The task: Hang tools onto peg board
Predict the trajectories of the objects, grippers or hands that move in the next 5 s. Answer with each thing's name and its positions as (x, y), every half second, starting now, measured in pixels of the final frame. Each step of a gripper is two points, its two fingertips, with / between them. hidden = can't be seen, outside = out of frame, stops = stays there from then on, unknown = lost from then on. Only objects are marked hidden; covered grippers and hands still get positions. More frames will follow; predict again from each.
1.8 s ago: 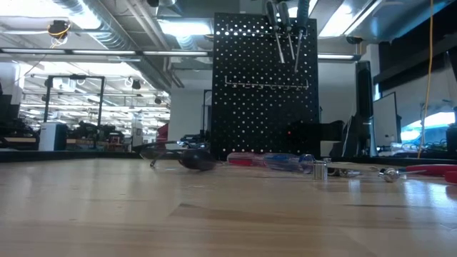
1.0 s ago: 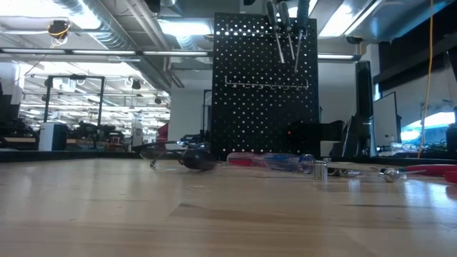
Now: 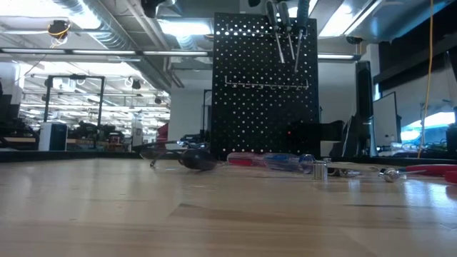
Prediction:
short black-handled screwdriver: hidden (223, 1) (226, 7) (230, 13) (234, 18) (238, 21) (239, 23) stops
robot's left gripper: outside outside outside (179, 2)/outside (179, 2)/outside (179, 1)/outside (179, 1)/outside (179, 2)/outside (179, 3)/outside (178, 9)/(179, 2) (178, 11)/(179, 5)
robot's right gripper: outside (225, 3)/(225, 4) (240, 25)/(240, 25) (232, 25)/(233, 25) (237, 34)/(238, 34) (239, 37)/(240, 37) (240, 43)/(241, 43) (239, 46)/(243, 48) (238, 35)/(249, 36) (237, 26)/(247, 25) (238, 41)/(245, 47)

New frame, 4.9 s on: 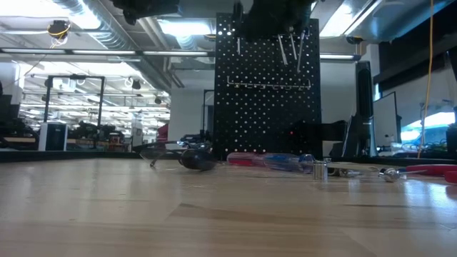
long black-handled screwdriver: (196, 158) (196, 158) (196, 158) (196, 159) (198, 159) (198, 159) (200, 159) (203, 160) (195, 160) (174, 160) (189, 161)
robot's left gripper: (178, 10)/(179, 3) (186, 33)/(188, 28) (191, 102)/(191, 102) (188, 148)/(186, 151) (166, 151)/(166, 157) (179, 102)/(179, 103) (180, 151)/(177, 154) (197, 155)/(193, 157) (199, 133)/(195, 134) (170, 99)/(170, 99) (161, 153)/(154, 160)
robot's right gripper: (239, 33)/(247, 38) (236, 99)/(243, 98) (241, 111)/(247, 108) (239, 109)/(246, 106) (239, 112)/(245, 109) (237, 124)/(243, 120) (230, 128)/(235, 125) (227, 155)/(232, 151) (223, 154)/(227, 150) stops

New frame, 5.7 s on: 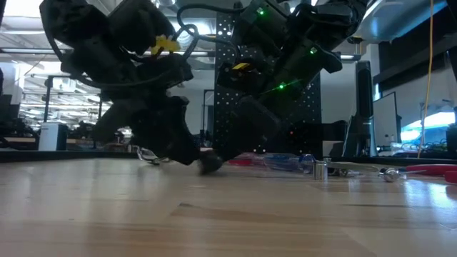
long black-handled screwdriver: (210, 161) (204, 161) (197, 161) (210, 163) (207, 163) (211, 164) (217, 164) (213, 164) (213, 164) (212, 163) hidden
robot's left gripper: (197, 154)/(191, 160) (202, 148)/(195, 157) (205, 163)/(196, 171) (205, 160)/(195, 168) (207, 156)/(198, 164) (206, 154)/(197, 163) (216, 147)/(207, 154) (183, 163)/(177, 167) (184, 171)/(183, 171) (186, 134)/(186, 134) (201, 9)/(200, 8)
robot's right gripper: (221, 155)/(225, 152) (220, 155)/(223, 152) (217, 153)/(220, 151) (214, 147)/(220, 143) (224, 133)/(229, 130) (231, 170)/(235, 164) (217, 161)/(222, 155) (219, 161)/(224, 155) (221, 158)/(225, 153) (255, 82)/(258, 81) (286, 5)/(289, 9)

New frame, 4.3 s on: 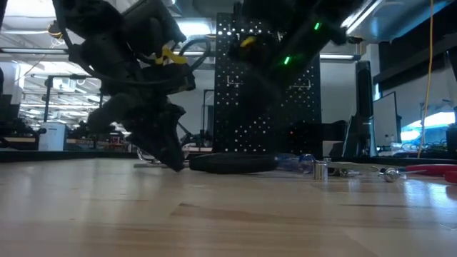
robot's left gripper: (183, 163)/(182, 163) (198, 64)/(198, 64) outside outside outside outside outside outside outside outside outside
robot's right gripper: (233, 119)/(236, 117) (281, 25)/(283, 28) outside outside outside outside outside outside outside outside outside

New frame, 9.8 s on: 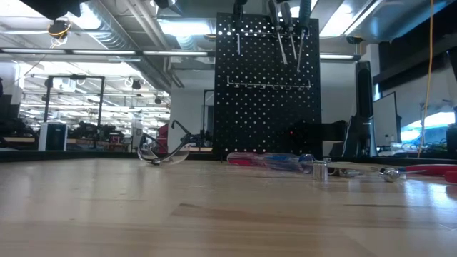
long black-handled screwdriver: hidden hidden hidden hidden hidden (260, 7) (262, 12) (264, 17) (264, 21) stops
robot's right gripper: outside outside outside outside (257, 16)/(257, 16) (264, 27)/(264, 27) (268, 33)/(268, 33) (267, 39)/(267, 39) (267, 47)/(268, 47) (266, 50)/(271, 51) (266, 36)/(277, 38)

